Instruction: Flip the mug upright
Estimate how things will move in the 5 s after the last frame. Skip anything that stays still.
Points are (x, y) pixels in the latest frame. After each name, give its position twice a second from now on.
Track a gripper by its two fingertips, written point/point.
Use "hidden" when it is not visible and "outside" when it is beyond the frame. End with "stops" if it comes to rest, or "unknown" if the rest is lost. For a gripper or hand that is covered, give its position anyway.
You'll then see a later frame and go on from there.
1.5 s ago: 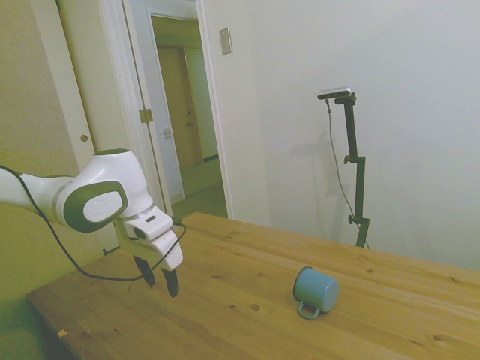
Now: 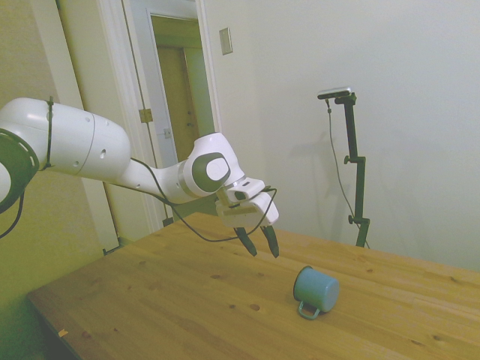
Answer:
blue enamel mug: (316, 291) (316, 291) (316, 291) (316, 291) (316, 291) (316, 291) (317, 291) (321, 293) (320, 283) (312, 259) (293, 239)
gripper: (276, 254)/(256, 253) (302, 268)/(281, 271) (311, 264)/(292, 269) (316, 268)/(299, 276) (322, 270)/(306, 281) (333, 272)/(317, 285) (336, 267)/(321, 280) (330, 271)/(322, 279) (329, 274)/(326, 277) (328, 261)/(327, 261) (305, 235)/(305, 235)

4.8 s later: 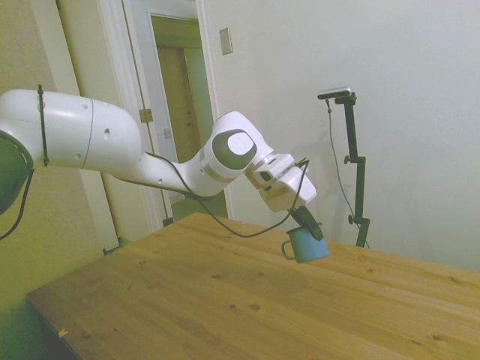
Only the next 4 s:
blue enamel mug: (307, 244) (276, 233) (257, 241) (253, 247) (249, 251) (246, 253) stops
gripper: (320, 238)/(320, 238) (288, 233)/(288, 233) (270, 244)/(270, 244) (268, 251)/(268, 251) (261, 250)/(261, 250) (257, 251)/(257, 251) (256, 253)/(256, 253) (257, 252)/(253, 250) (264, 243)/(253, 236)

